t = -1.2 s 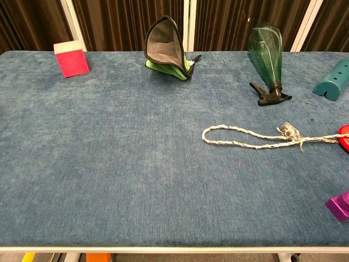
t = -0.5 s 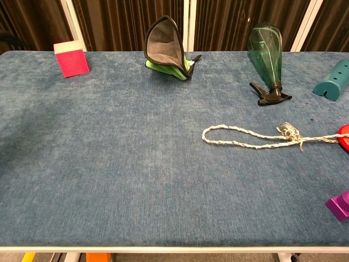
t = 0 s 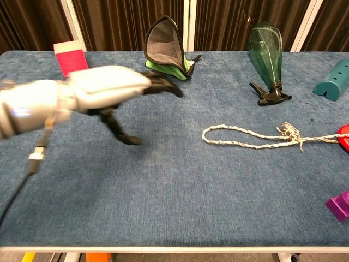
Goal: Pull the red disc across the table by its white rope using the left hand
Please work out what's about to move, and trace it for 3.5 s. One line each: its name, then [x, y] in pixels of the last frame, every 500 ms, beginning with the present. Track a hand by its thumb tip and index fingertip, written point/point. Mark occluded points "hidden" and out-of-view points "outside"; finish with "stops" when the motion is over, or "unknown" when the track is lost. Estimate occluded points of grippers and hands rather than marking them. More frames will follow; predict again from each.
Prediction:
red disc: [348, 142] [348, 142] [345, 142] [323, 142] [278, 138] [143, 124] [55, 116] [55, 116]
white knotted rope: [279, 138] [279, 138] [272, 138] [242, 140] [200, 127] [64, 98] [4, 107] [12, 98]
left robot hand: [140, 142]/[181, 96] [183, 166]/[227, 128] [187, 165]/[226, 134] [168, 157]/[205, 124] [156, 139]/[173, 116] outside outside [17, 68]/[21, 41]

